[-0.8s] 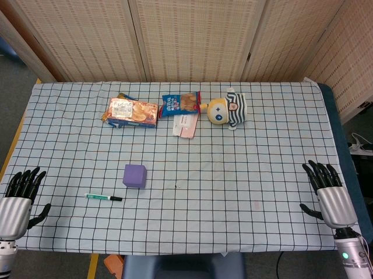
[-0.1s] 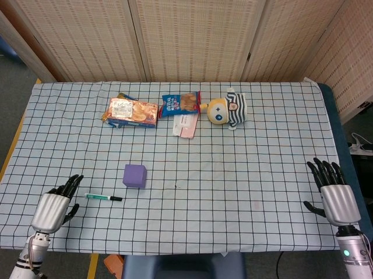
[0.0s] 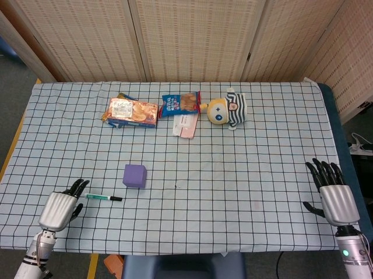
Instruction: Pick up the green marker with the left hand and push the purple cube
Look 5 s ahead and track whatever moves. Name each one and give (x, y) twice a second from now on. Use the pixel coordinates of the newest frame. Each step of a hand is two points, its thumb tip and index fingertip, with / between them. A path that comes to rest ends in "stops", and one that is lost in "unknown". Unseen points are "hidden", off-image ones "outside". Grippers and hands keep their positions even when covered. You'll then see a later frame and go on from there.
green marker with black cap: (103, 197) (103, 197) (104, 197) (103, 196) (97, 189) (88, 181) (101, 178) (115, 177) (126, 173) (139, 167) (153, 165)
purple cube: (135, 176) (135, 176) (135, 176) (135, 176) (135, 176) (135, 176) (136, 176) (144, 175) (154, 171) (166, 166) (179, 165)
left robot hand: (82, 205)/(89, 181) (91, 203)/(97, 188) (95, 201)/(100, 188) (97, 198)/(100, 188) (91, 192)/(93, 182) (81, 184)/(83, 174) (95, 180)/(98, 170) (109, 178)/(114, 169) (121, 175)/(126, 165) (133, 168)/(138, 159) (147, 166)/(153, 158)
right robot hand: (304, 203)/(307, 163) (301, 205)/(302, 165) (300, 207)/(300, 166) (300, 208)/(299, 168) (299, 208)/(299, 168) (299, 207)/(299, 167) (299, 207)/(299, 168) (302, 206)/(303, 166) (303, 207)/(305, 167) (305, 207)/(307, 166) (306, 205)/(309, 164)

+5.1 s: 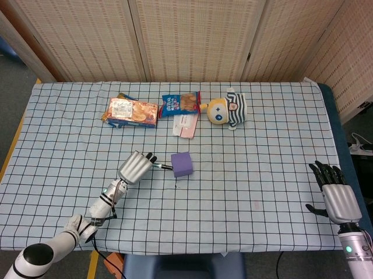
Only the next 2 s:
green marker with black cap: (156, 165) (168, 160) (178, 159) (154, 161) (124, 168)
purple cube: (182, 164) (194, 159) (202, 156) stops
left robot hand: (150, 166)/(156, 158) (164, 162)/(169, 153) (174, 160)/(180, 152) (149, 163)/(154, 153) (119, 170)/(122, 160)
right robot hand: (307, 205)/(309, 164) (309, 203)/(314, 162) (312, 201)/(318, 160) (309, 202)/(313, 162) (307, 204)/(310, 163)

